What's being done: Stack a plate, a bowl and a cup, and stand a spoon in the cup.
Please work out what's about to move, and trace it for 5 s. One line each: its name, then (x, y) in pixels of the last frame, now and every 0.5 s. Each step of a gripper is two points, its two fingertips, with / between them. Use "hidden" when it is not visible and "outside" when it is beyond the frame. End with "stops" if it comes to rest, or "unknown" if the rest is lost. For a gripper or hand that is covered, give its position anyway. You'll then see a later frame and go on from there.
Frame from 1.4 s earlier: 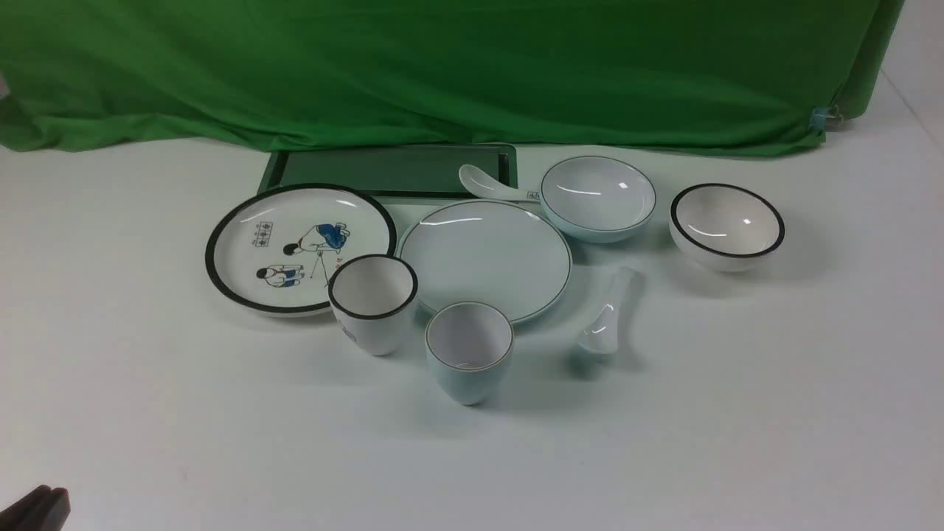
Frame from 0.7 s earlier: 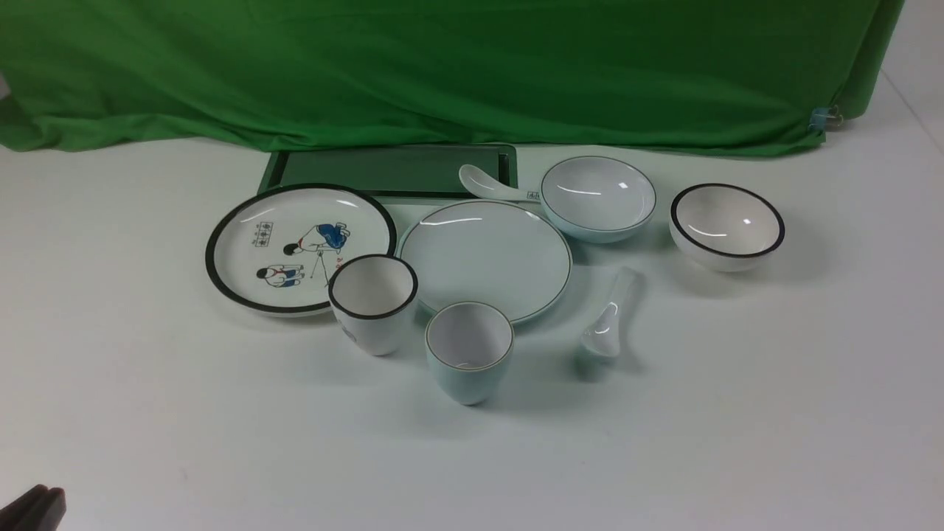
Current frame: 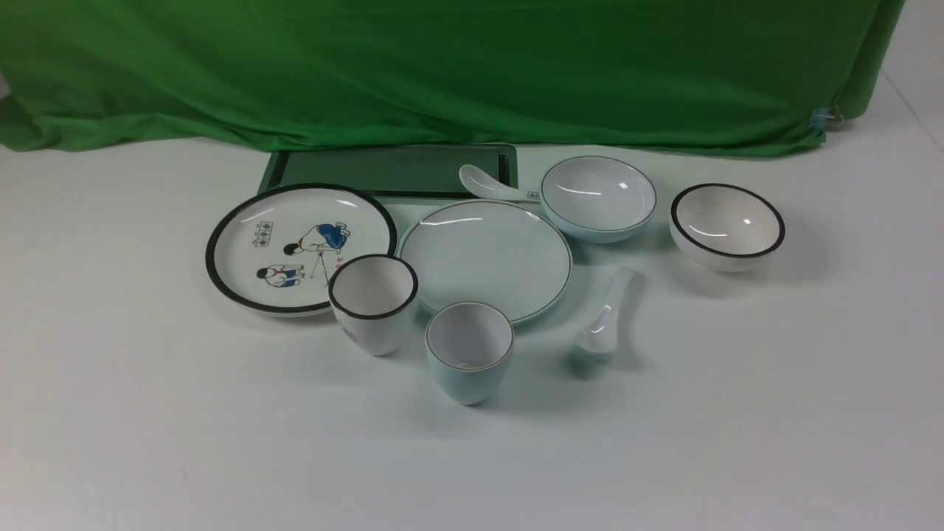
pale blue bowl: (597, 199) (597, 199) (597, 199) (597, 199) (597, 199) (596, 199) (542, 217) (487, 235) (489, 236) (491, 245) (491, 248)
pale blue cup: (469, 353) (469, 353) (469, 353) (469, 353) (469, 353) (469, 353) (469, 353) (469, 353) (469, 353) (469, 353) (494, 315)
robot's left gripper: outside outside (97, 153)/(98, 152) (360, 330)/(362, 331) (416, 391)/(421, 393) (418, 365)/(426, 367) (413, 339)/(423, 342) (397, 309)/(408, 312) (419, 342)/(440, 349) (422, 324)/(473, 340) (457, 317)/(460, 318)
robot's right gripper: outside outside outside (707, 236)/(737, 221) (621, 148)/(656, 133) (638, 186)/(648, 182) (626, 134)/(631, 132) (513, 201)/(518, 198) (527, 201)/(533, 197) (526, 194)/(552, 180) (573, 135)/(602, 118)

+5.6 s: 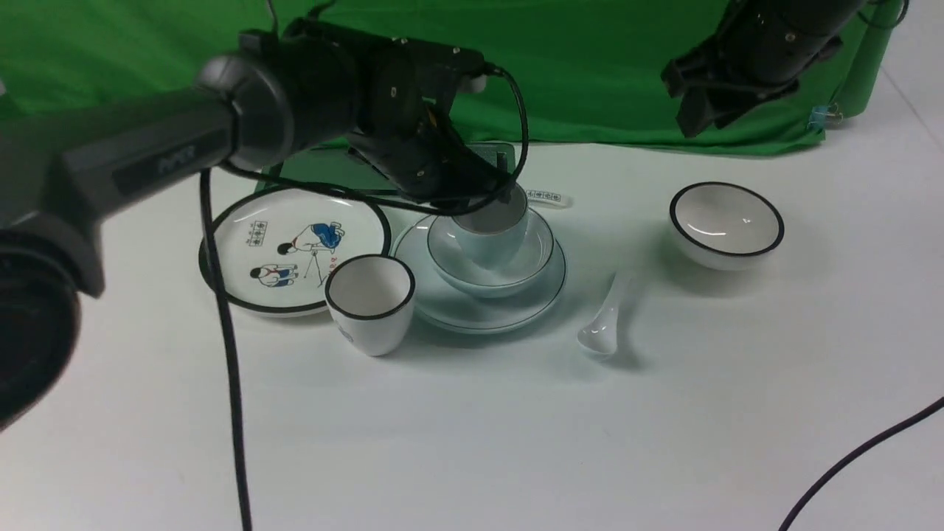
plain pale blue spoon: (606, 317) (606, 317) (609, 316) (607, 296) (581, 201) (481, 156) (479, 187) stops
robot's left gripper: (465, 202)/(468, 202) (437, 195)/(477, 208) (326, 68)/(356, 78) (198, 339)/(198, 339) (150, 381)/(151, 382) (167, 380)/(167, 380) (125, 352)/(125, 353) outside outside stops
robot's right gripper: (683, 125)/(713, 117) (635, 185)/(675, 173) (605, 272)/(653, 264) (589, 301)/(609, 295) (543, 174)/(558, 167) (455, 119)/(470, 112) (459, 118)/(482, 104) outside (878, 328)/(879, 326) outside (876, 498)/(882, 493)

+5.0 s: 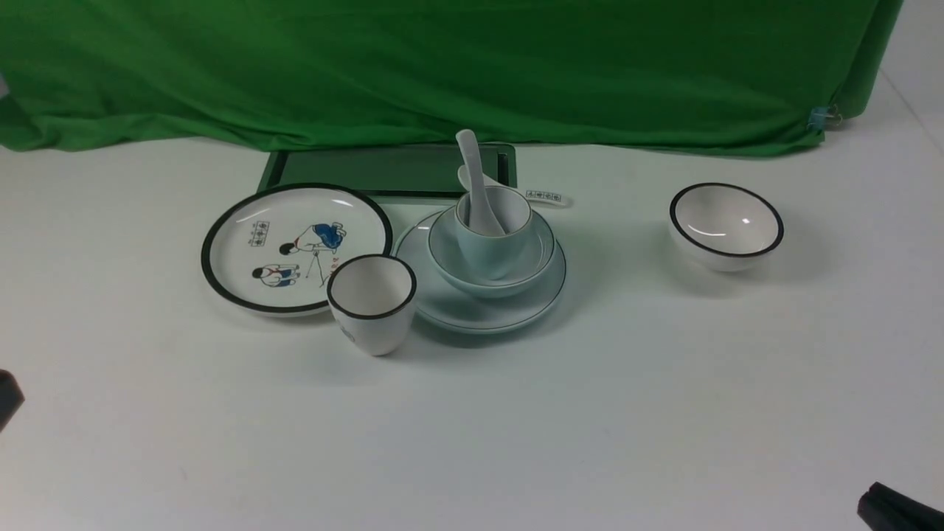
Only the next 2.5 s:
robot's left gripper: outside outside outside (1, 392)/(3, 393) (68, 502)/(69, 503) (63, 490)/(64, 491)
robot's right gripper: (876, 498)/(882, 493) outside outside outside outside outside

